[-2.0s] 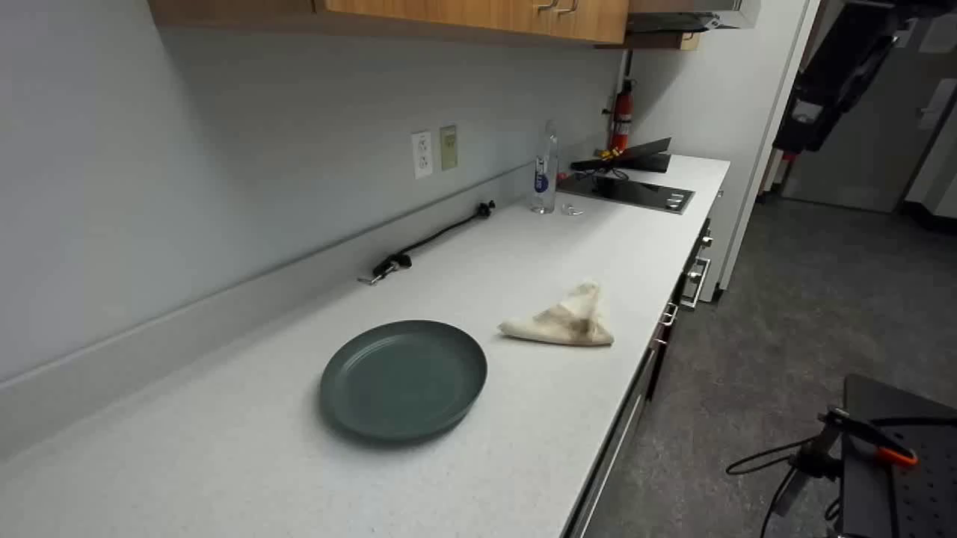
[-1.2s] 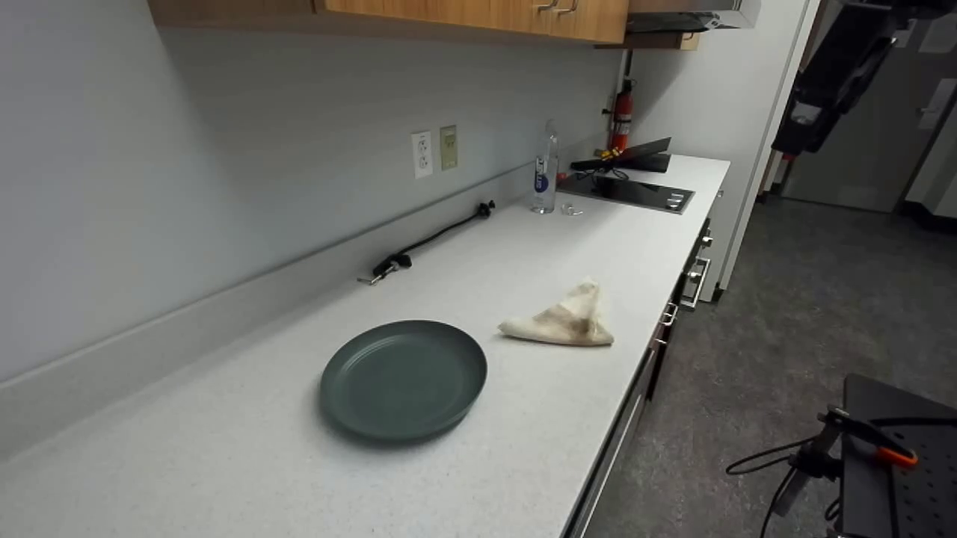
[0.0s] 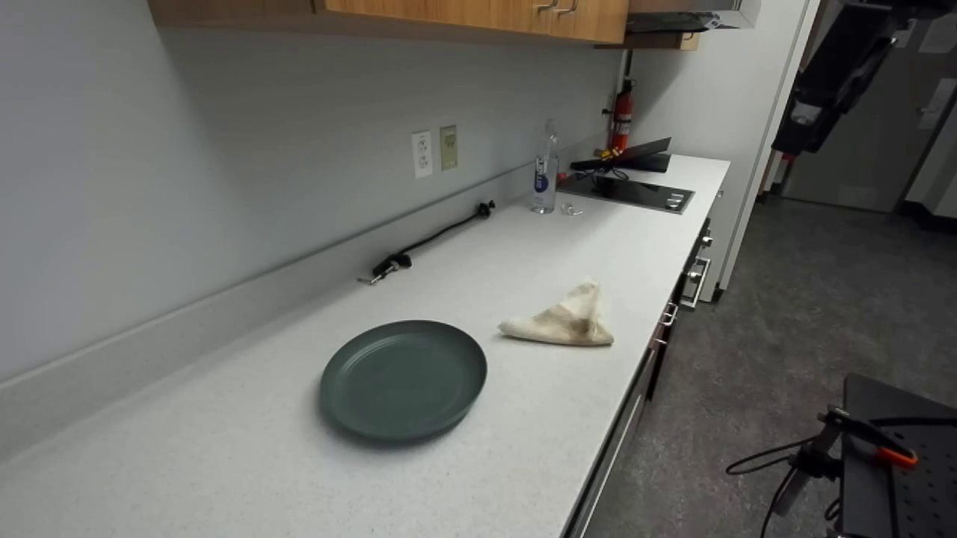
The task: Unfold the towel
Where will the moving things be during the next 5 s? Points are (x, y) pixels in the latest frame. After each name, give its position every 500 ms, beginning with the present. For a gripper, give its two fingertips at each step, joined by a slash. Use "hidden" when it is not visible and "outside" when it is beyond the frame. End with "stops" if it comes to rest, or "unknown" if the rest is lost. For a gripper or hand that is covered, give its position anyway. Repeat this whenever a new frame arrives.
gripper: (804, 146)/(785, 149) (801, 151)/(782, 154) (801, 177)/(778, 186) (789, 225)/(762, 244) (775, 269)/(746, 292) (772, 276)/(743, 299) (766, 280)/(736, 302) (715, 268)/(682, 285) (667, 263)/(633, 278) (640, 267)/(602, 278) (636, 267)/(597, 277)

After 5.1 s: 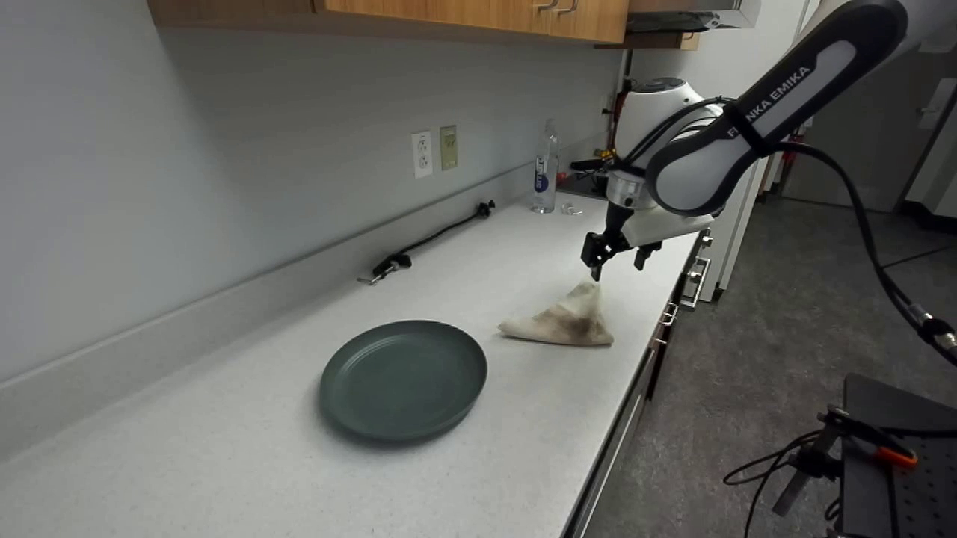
stained cream towel: (565, 321) (565, 321) (565, 321) (565, 321) (565, 321) (565, 321) (563, 314) (560, 303) (548, 268) (546, 246) (547, 274)
gripper: (636, 267)/(597, 278) (625, 257)/(584, 261) (616, 270)/(573, 269) (611, 276)/(568, 271) (613, 285)/(571, 280) (603, 289)/(577, 286) (590, 287)/(588, 287) (570, 250)/(569, 250) (557, 194)/(556, 193) (548, 169)/(547, 168) (552, 232)/(551, 232)

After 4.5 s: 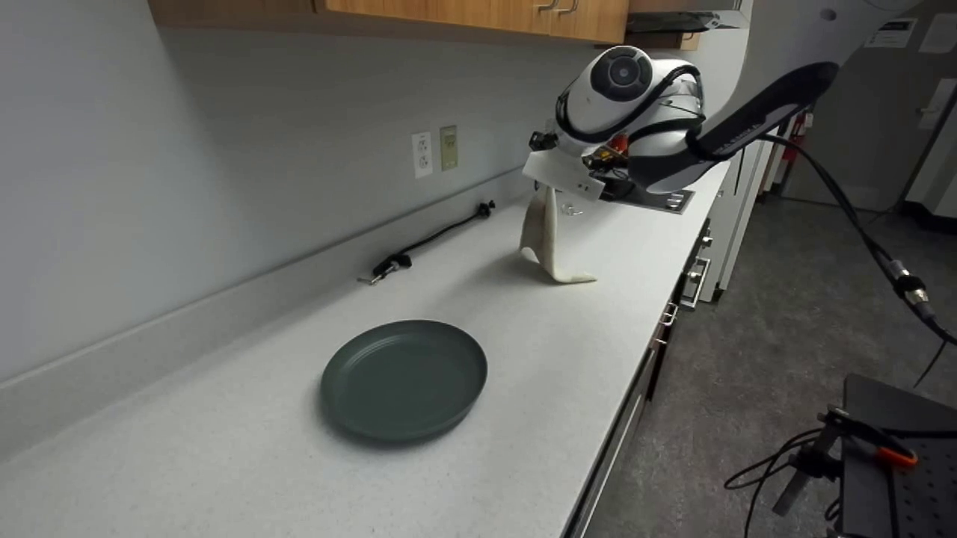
stained cream towel: (546, 244) (547, 272) (548, 301) (553, 327) (577, 342) (577, 342) (577, 342) (577, 342) (577, 342) (586, 337) (600, 330)
gripper: (549, 167)/(548, 166) (552, 228)/(550, 228) (557, 277)/(555, 276) (582, 342)/(575, 343) (606, 304)/(570, 309) (604, 287)/(575, 291) (590, 296)/(589, 296) (597, 307)/(597, 307) (594, 313)/(593, 313) (600, 313)/(600, 313) (631, 303)/(630, 303)

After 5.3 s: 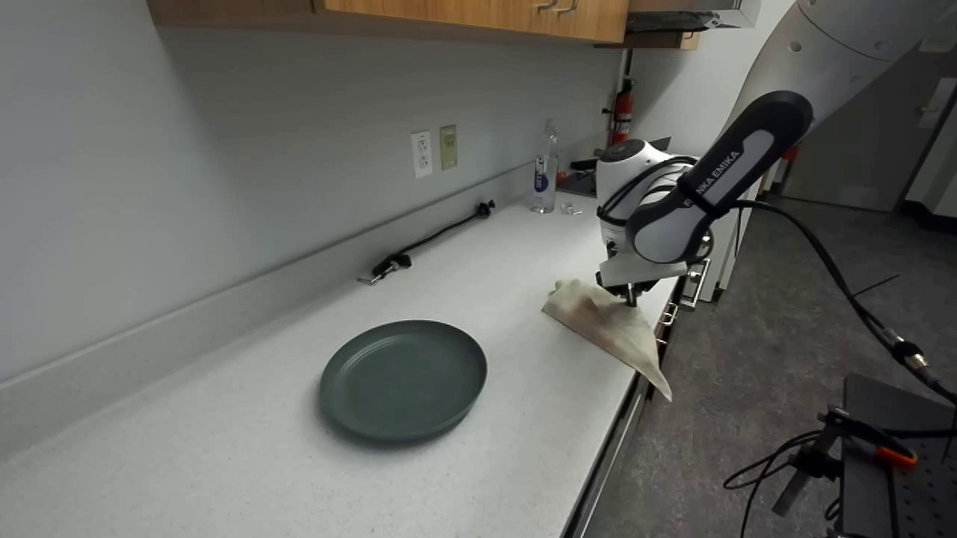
stained cream towel: (607, 326) (606, 325) (606, 324) (606, 324) (606, 324) (606, 325) (607, 325) (592, 319) (578, 314) (568, 316) (560, 317)
gripper: (633, 302)/(629, 303) (619, 284)/(590, 289) (607, 269)/(563, 275) (595, 281)/(550, 281) (589, 292)/(547, 286) (578, 303)/(548, 297) (566, 301)/(560, 299) (548, 275)/(547, 274) (516, 271)/(515, 271) (502, 286)/(500, 286) (492, 302)/(490, 302)

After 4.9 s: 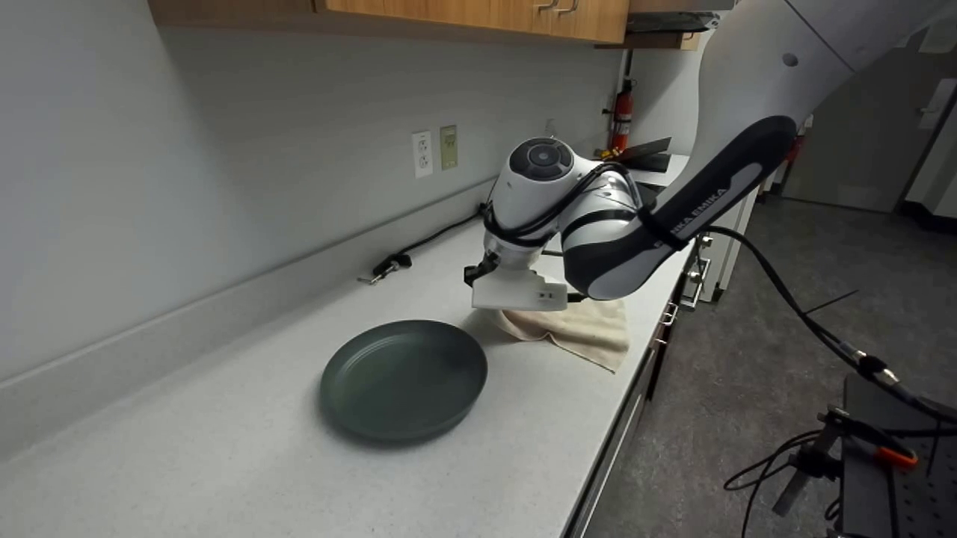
gripper: (493, 300)/(491, 300) (497, 309)/(483, 309) (521, 299)/(482, 299) (563, 301)/(519, 303) (584, 317)/(565, 318) (593, 333)/(593, 333) (601, 342)/(601, 342) (604, 351)/(604, 351) (604, 358)/(604, 358) (596, 393)/(596, 393) (600, 391)/(600, 391)

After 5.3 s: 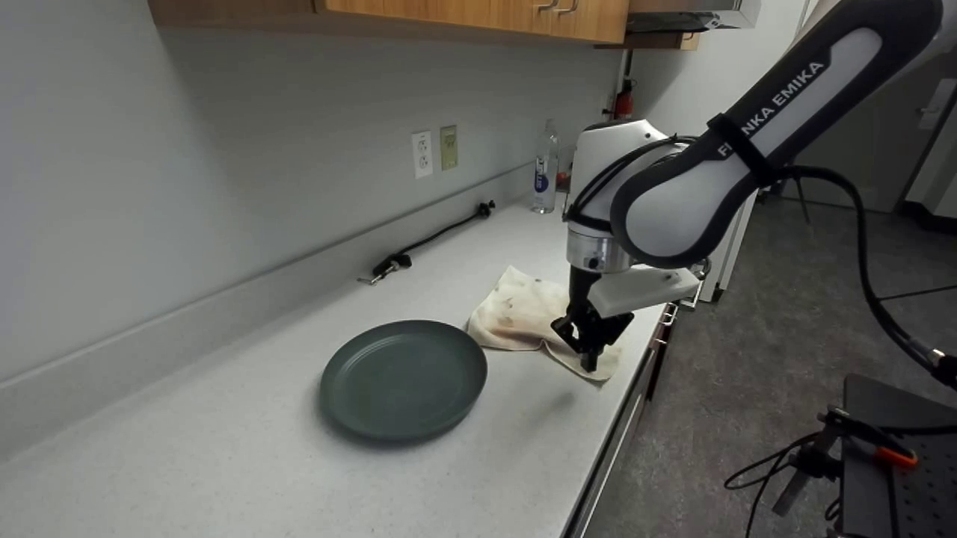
gripper: (589, 368)/(589, 368) (573, 350)/(572, 350) (564, 355)/(564, 355) (563, 358)/(562, 358) (566, 371)/(565, 371) (563, 372)/(563, 372) (563, 342)/(562, 342) (570, 276)/(569, 276) (569, 235)/(568, 235) (595, 230)/(579, 231) (628, 229)/(596, 231)

